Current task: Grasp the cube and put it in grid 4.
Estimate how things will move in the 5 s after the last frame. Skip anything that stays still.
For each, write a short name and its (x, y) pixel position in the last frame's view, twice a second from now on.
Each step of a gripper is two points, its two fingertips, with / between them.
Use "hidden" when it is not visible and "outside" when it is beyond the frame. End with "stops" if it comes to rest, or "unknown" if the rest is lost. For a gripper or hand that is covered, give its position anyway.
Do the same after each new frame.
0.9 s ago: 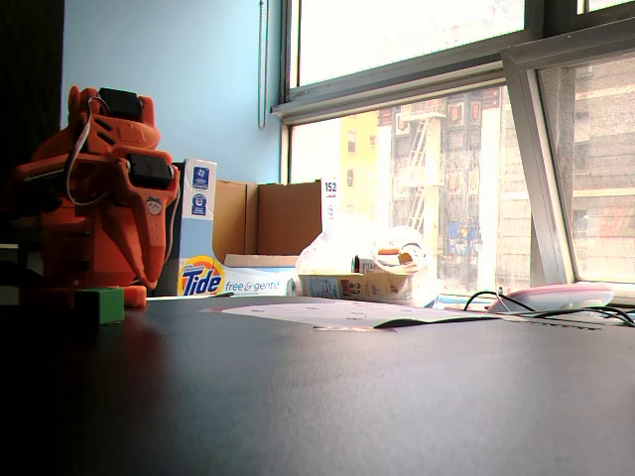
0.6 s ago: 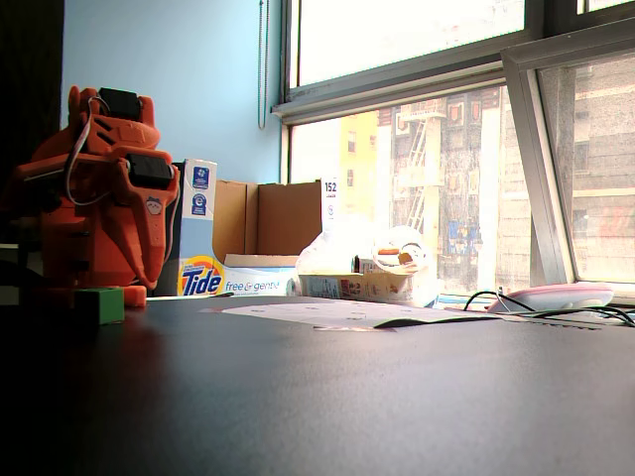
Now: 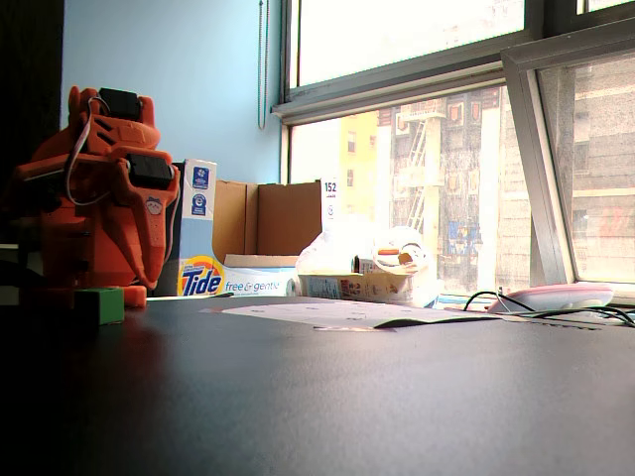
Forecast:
green cube: (99, 305) (99, 305) (99, 305) (99, 305) (99, 305) (99, 305) (99, 305) (99, 305) (98, 305) (120, 255) (297, 174)
orange gripper: (148, 287)/(154, 287) (148, 288)/(154, 288) (148, 288)/(154, 288) (144, 273)/(160, 265) (129, 279)/(152, 266) (109, 293)/(132, 282) (93, 302)/(112, 294) (92, 309)/(105, 307) (92, 313)/(100, 315) (114, 263)/(130, 265) (284, 184)/(313, 179)

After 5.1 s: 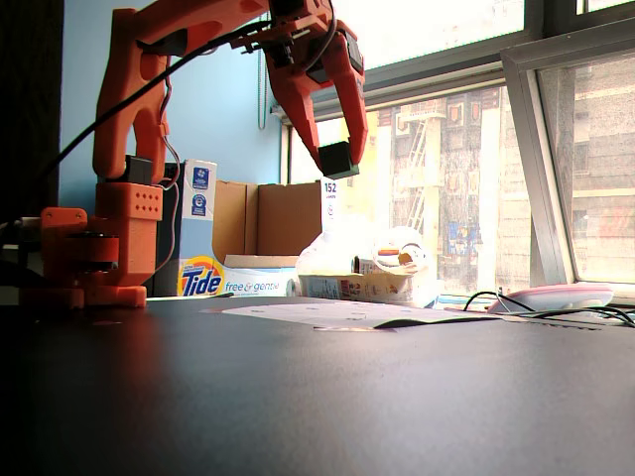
green cube: (338, 160) (386, 247) (391, 285) (394, 297) stops
orange gripper: (323, 171)/(355, 164) (372, 254)/(403, 253) (377, 292)/(407, 293) (371, 307)/(439, 304) (327, 224)/(399, 205) (275, 117)/(340, 78) (233, 172)/(278, 146) (191, 227)/(217, 215) (149, 282)/(155, 283) stops

